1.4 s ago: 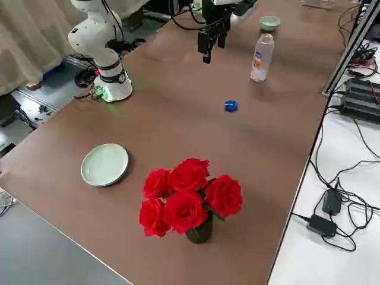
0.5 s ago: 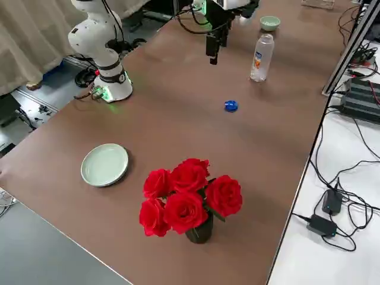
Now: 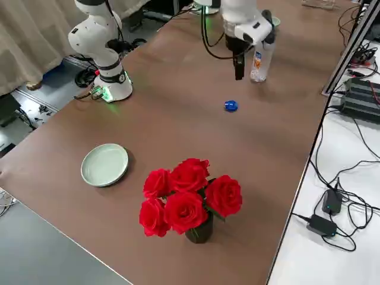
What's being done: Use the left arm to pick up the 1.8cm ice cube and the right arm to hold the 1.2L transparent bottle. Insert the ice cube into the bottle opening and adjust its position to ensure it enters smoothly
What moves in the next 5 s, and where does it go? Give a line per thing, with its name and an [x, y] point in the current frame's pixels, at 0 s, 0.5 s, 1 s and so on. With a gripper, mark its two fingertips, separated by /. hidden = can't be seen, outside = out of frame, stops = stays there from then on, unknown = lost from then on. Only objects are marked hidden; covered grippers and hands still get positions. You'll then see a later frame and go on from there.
left gripper: [239, 79]/[239, 61] [250, 78]/[242, 64] [262, 77]/[244, 68] [269, 75]/[247, 68] [269, 71]/[248, 65] [269, 68]/[250, 63] stops
right gripper: outside outside outside [274, 12]/[277, 8] [272, 19]/[275, 15] [270, 24]/[273, 20] [269, 25]/[272, 21] [269, 25]/[272, 22] [270, 24]/[272, 21] [271, 21]/[273, 18] [272, 18]/[274, 16]

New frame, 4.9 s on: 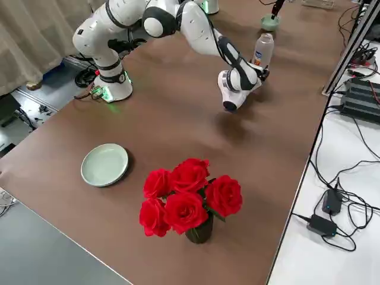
small ice cube: [273, 18] hidden hidden hidden hidden [273, 23] [272, 25] [270, 28] [268, 31] stops
right gripper: [272, 18]/[274, 16] outside outside outside outside [273, 24]/[275, 21] [271, 26]/[273, 24] [269, 29]/[272, 26] [268, 32]/[270, 29] stops

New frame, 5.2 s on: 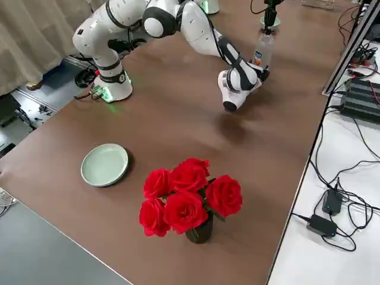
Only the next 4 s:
left gripper: [268, 67]/[252, 62] [269, 68]/[251, 63] [270, 69]/[251, 63] [271, 71]/[250, 64] [269, 73]/[252, 64] [268, 76]/[255, 64] [267, 78]/[257, 64] [237, 68]/[239, 53] [207, 58]/[221, 43]
right gripper: [267, 34]/[269, 31] [269, 29]/[270, 26] [271, 24]/[271, 20] [274, 19]/[271, 15] outside outside outside outside outside

